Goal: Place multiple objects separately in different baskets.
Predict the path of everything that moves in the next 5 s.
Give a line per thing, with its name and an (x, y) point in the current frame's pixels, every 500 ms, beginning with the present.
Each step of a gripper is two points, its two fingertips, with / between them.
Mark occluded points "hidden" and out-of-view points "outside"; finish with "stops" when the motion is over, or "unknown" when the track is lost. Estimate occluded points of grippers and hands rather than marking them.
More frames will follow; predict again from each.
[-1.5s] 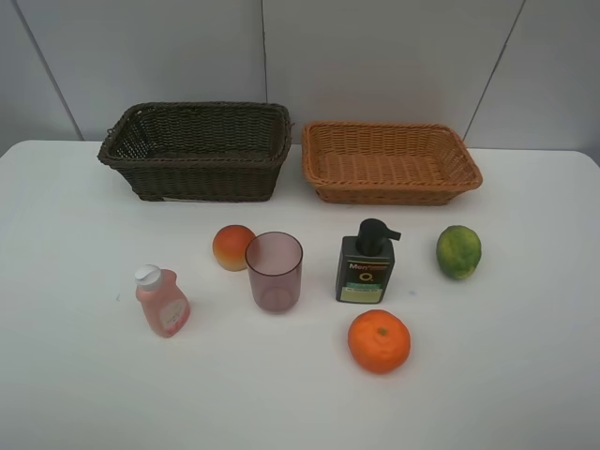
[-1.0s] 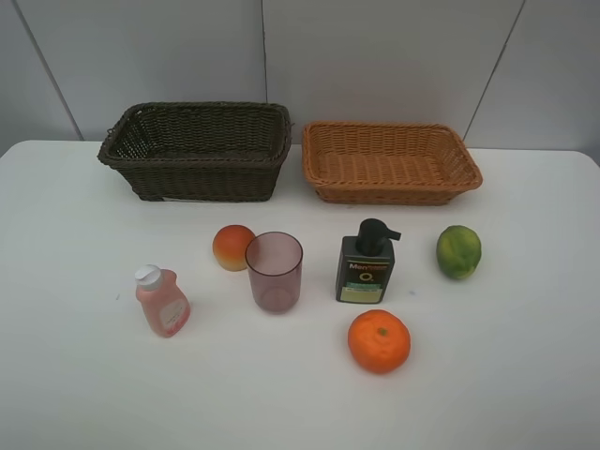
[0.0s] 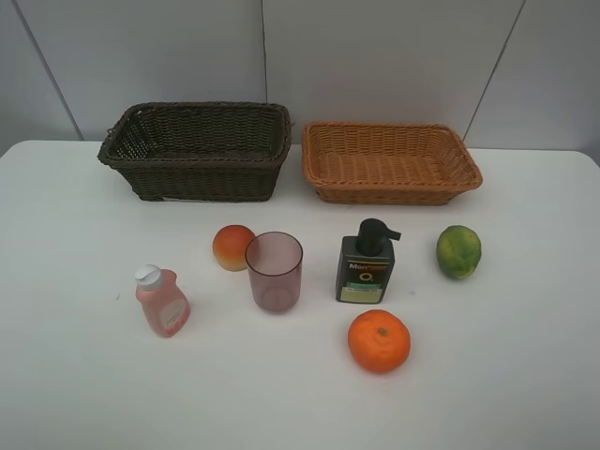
green mango: (458, 252) (458, 252) (458, 252) (458, 252) (458, 252) (458, 254) (457, 255) (454, 241) (447, 201) (441, 161) (426, 140)
right gripper: outside outside (501, 218)/(583, 211) (470, 221)/(548, 219) (428, 227)/(497, 231) (429, 240)/(489, 242) (430, 252)/(482, 252) (427, 247)/(475, 244) (419, 208)/(469, 204) (411, 170)/(463, 164) (398, 148)/(447, 142)

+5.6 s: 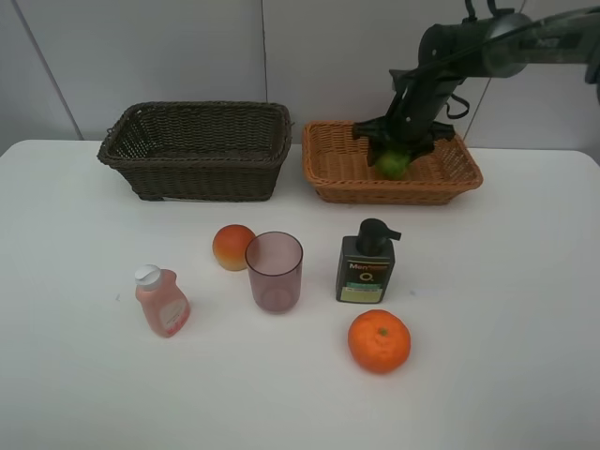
black pump bottle: (366, 263) (366, 263) (366, 263) (366, 263) (366, 263) (366, 263) (366, 263) (366, 263) (366, 263) (364, 254) (350, 204)
right gripper: (370, 165)/(409, 161) (360, 165)/(409, 164) (357, 170)/(402, 159) (353, 174)/(395, 154) (357, 198)/(392, 176) (368, 257)/(391, 244) (365, 279)/(381, 260) (367, 288)/(376, 265) (368, 284)/(373, 263) (366, 273)/(371, 254) (346, 217)/(360, 205)

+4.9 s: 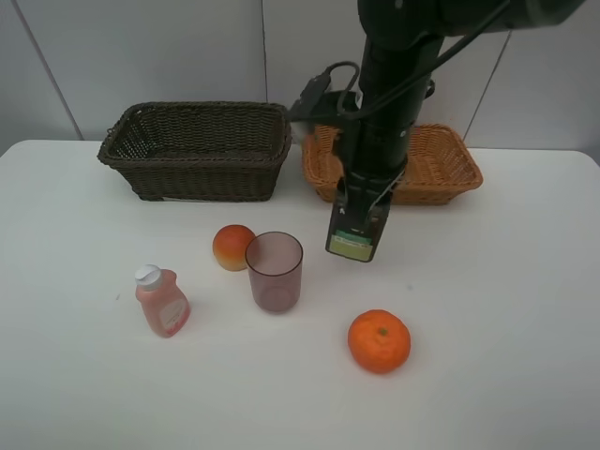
black pump bottle: (359, 218) (305, 129) (251, 99) (237, 116) (242, 124) (249, 140) (254, 143) stops
right gripper: (355, 233)/(368, 219) (296, 136)/(317, 132) (240, 106)/(262, 105) (222, 117)/(243, 125) (224, 123)/(248, 133) (218, 128)/(260, 148) (229, 121)/(279, 103) (300, 176)/(345, 147) (381, 265)/(411, 247) (438, 339)/(429, 265) (411, 361)/(408, 292)

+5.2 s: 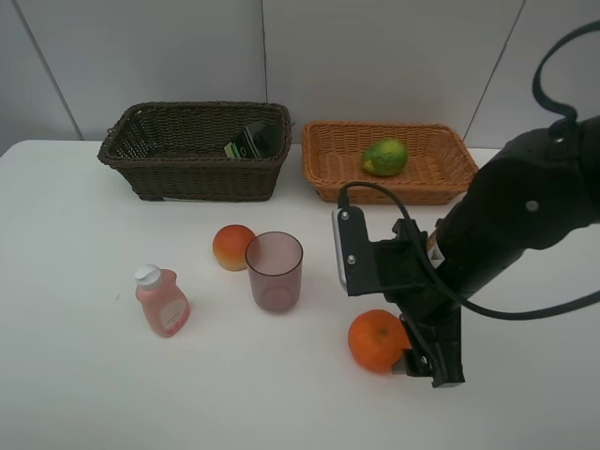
orange: (379, 341) (379, 341) (379, 341) (379, 341) (377, 337) (365, 297) (375, 214) (395, 135) (403, 128) (411, 141) (419, 160)
right gripper: (397, 371)/(397, 306) (387, 379)/(385, 315) (383, 387)/(377, 322) (376, 375)/(377, 322) (374, 371)/(376, 318) (355, 330)/(373, 281) (354, 235)/(395, 206) (366, 143)/(423, 135) (376, 134)/(429, 130) (385, 142)/(438, 137) (395, 154)/(449, 148)

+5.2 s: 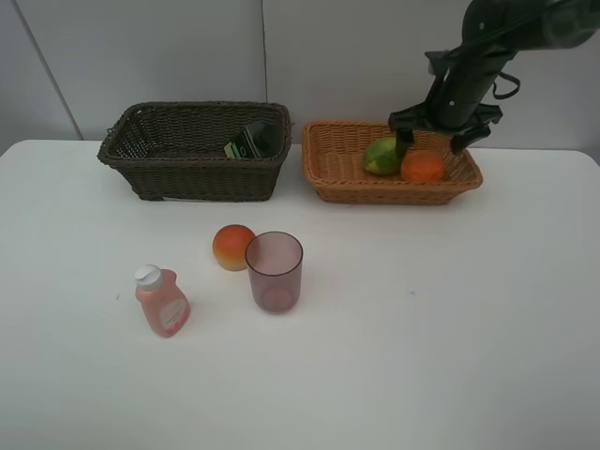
right gripper: (399, 159)/(454, 153) (423, 123)/(489, 125) (506, 90)/(590, 98) outside outside outside outside outside outside outside outside

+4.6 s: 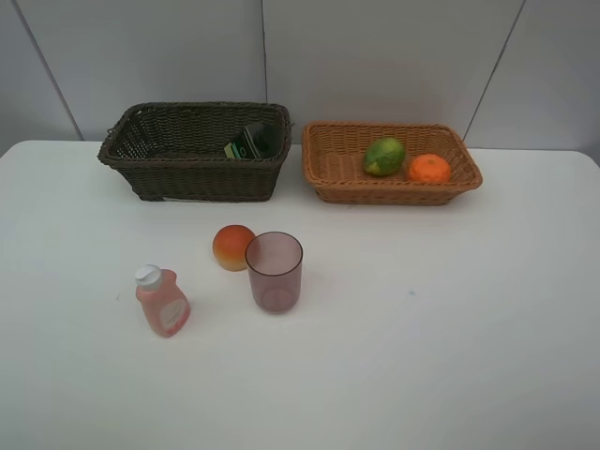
pink bottle with white cap: (162, 301) (162, 301) (162, 301) (162, 301) (162, 301) (161, 300) (162, 286) (164, 197) (167, 144) (172, 117) (180, 142)
left gripper: outside (126, 226)/(105, 192) (167, 263)/(149, 230) (183, 308)/(168, 272) (178, 327)/(167, 289) (175, 317)/(167, 294) (176, 302)/(169, 280) (176, 210)/(171, 191) (177, 156)/(173, 140) (180, 130)/(176, 117) (188, 153)/(185, 140)

